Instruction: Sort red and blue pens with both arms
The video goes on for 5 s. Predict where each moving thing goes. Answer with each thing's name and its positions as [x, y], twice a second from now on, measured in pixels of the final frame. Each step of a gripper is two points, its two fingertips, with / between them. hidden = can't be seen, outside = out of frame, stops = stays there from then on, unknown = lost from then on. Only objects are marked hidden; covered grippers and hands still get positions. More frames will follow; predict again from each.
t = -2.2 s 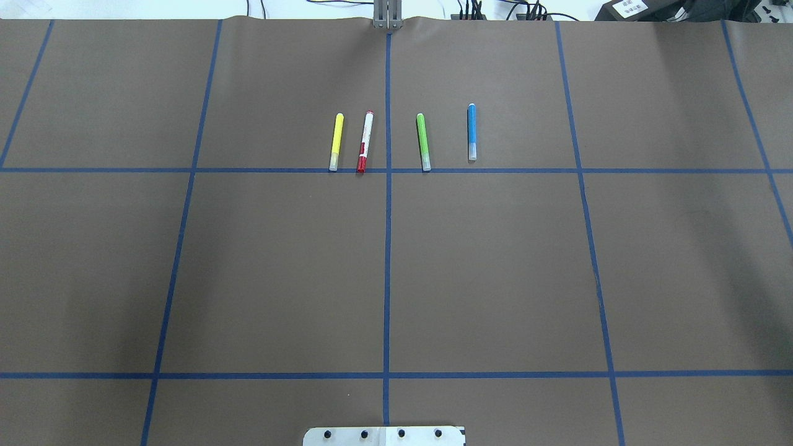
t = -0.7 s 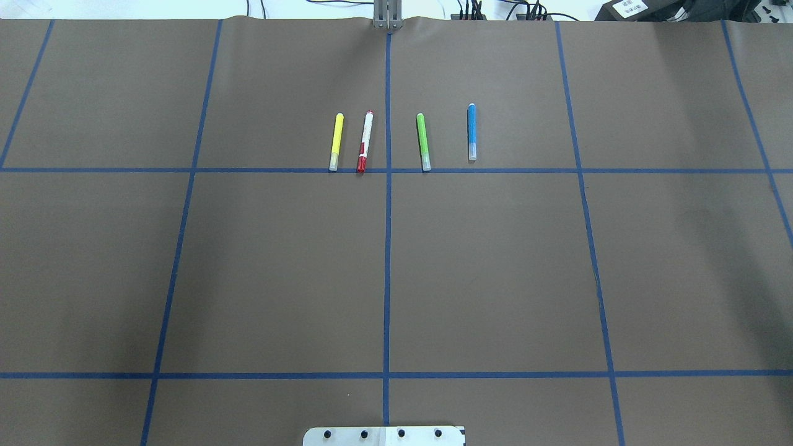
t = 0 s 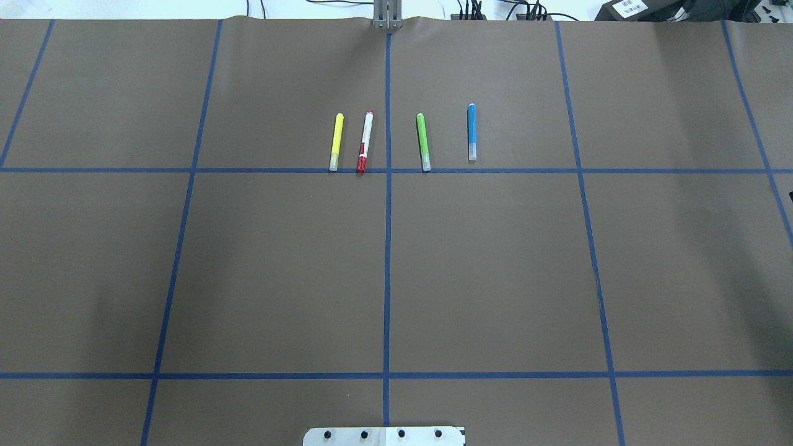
robot's left gripper: outside [37, 151]/[82, 159] [154, 155]/[199, 169] [259, 143]/[304, 153] [327, 126]/[365, 141] [344, 119]/[375, 133] [352, 117]/[380, 129] [357, 119]/[382, 129] [359, 122]/[381, 130] [363, 126]/[377, 131] [371, 126]/[378, 128]
robot's right gripper: outside [783, 206]/outside [779, 208]/outside stops

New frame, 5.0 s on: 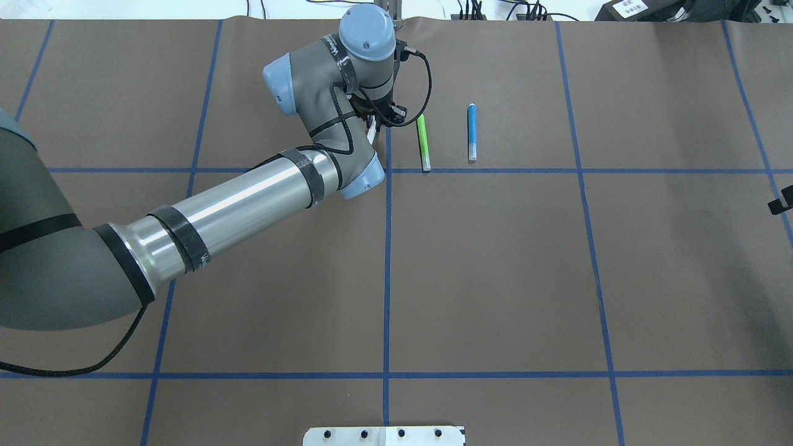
red and white pen: [369, 139] [362, 138] [296, 155] [173, 164] [68, 145] [20, 134] hidden hidden hidden hidden hidden
robot's left gripper: [372, 125]/[379, 127] [369, 119]/[377, 120] [304, 131]/[312, 132] [175, 151]/[184, 152] [78, 124]/[87, 124] outside outside outside outside outside outside
robot's right gripper: [775, 209]/outside [768, 200]/outside [723, 185]/[766, 184] [674, 180]/[717, 181] [666, 180]/[709, 182] stops

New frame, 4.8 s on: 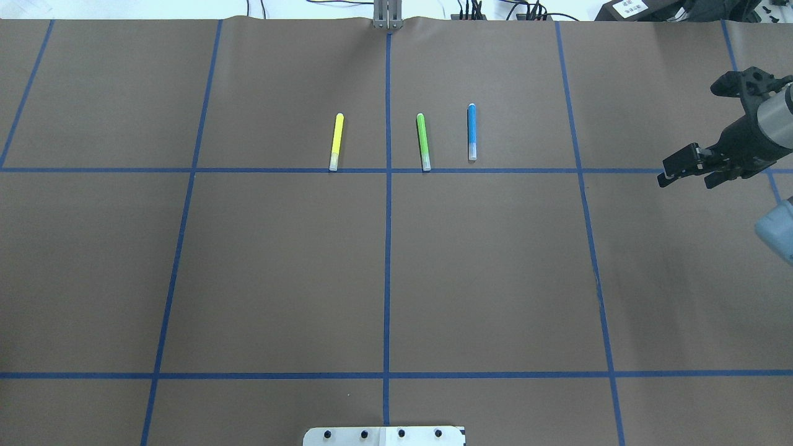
robot's right gripper: [661, 183]/[705, 184] [661, 183]/[705, 184] [661, 183]/[705, 185] [660, 183]/[704, 185] [659, 183]/[703, 185] [652, 183]/[696, 187] [650, 183]/[695, 187] [651, 184]/[695, 187] [650, 183]/[695, 187] [647, 183]/[692, 187] [626, 179]/[670, 181]

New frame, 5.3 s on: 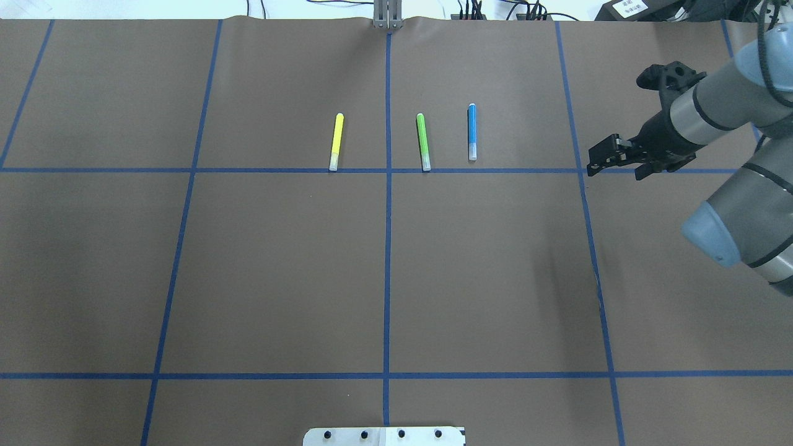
blue pen: [472, 131] [472, 131] [472, 131] [472, 131] [472, 131] [472, 131] [472, 131] [474, 129] [507, 125] [588, 124] [668, 123]
robot's right gripper: [590, 173]/[634, 176] [521, 145]/[564, 150] [475, 127]/[517, 131] [458, 121]/[495, 124] [458, 120]/[484, 123] [459, 121]/[482, 124] [464, 124]/[478, 125] [466, 125]/[476, 126] [486, 104]/[494, 105] [573, 93]/[581, 95] [662, 103]/[670, 105]

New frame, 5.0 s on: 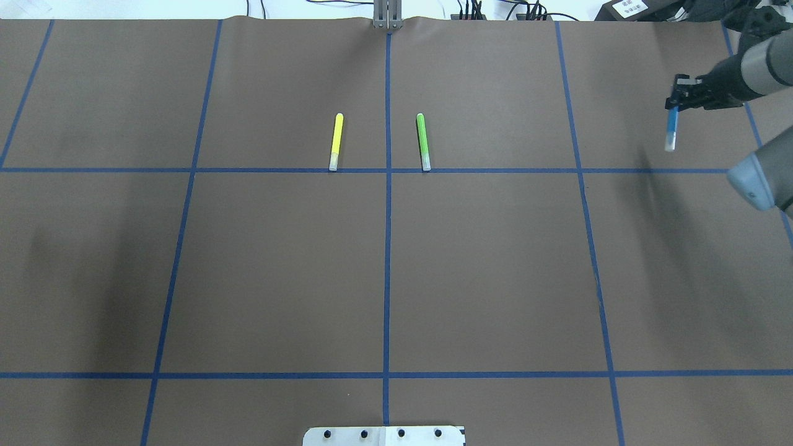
robot's right gripper: [667, 105]/[675, 106] [775, 146]/[782, 148] outside outside outside outside outside outside outside outside outside

